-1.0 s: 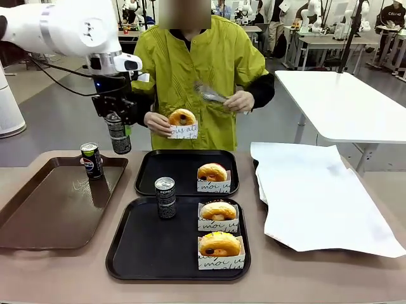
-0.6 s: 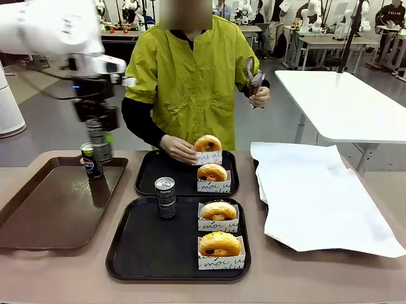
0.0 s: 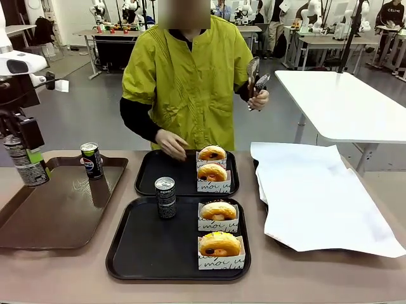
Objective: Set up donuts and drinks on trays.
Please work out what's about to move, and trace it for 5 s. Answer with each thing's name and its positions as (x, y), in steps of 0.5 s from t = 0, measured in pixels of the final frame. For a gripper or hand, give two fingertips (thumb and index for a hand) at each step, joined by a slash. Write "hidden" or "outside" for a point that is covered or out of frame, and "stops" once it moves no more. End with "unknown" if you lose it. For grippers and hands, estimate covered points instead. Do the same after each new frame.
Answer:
dark soda can: (27, 160) (49, 148) (82, 142) (122, 141) (155, 143) (160, 157) (161, 161) stops
metal tongs: (256, 84) (245, 86) (242, 86) (244, 87) (245, 88) (248, 89) (249, 89) (251, 90) (248, 91) stops
hand on the right: (259, 91)/(256, 97) (246, 95)/(242, 100) (242, 97)/(237, 101) (243, 97)/(238, 101) (244, 98)/(239, 101) (247, 99)/(242, 101) (248, 99)/(242, 102) (249, 100)/(244, 103) (247, 102)/(241, 104) stops
robot's left gripper: (38, 163)/(26, 157) (53, 156)/(41, 150) (104, 132)/(91, 128) (144, 131)/(130, 128) (165, 147)/(153, 143) (170, 158)/(155, 154) (172, 158)/(152, 152) (172, 155)/(151, 149) (167, 134)/(139, 131) stops

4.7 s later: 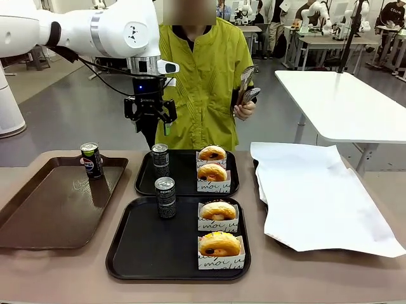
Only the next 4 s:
robot's left gripper: (167, 135)/(140, 132) (161, 130)/(134, 132) (91, 128)/(69, 144) (45, 108)/(46, 138) (47, 108)/(47, 138) (36, 109)/(39, 141) (4, 114)/(14, 150) outside/(5, 155) outside/(5, 156)

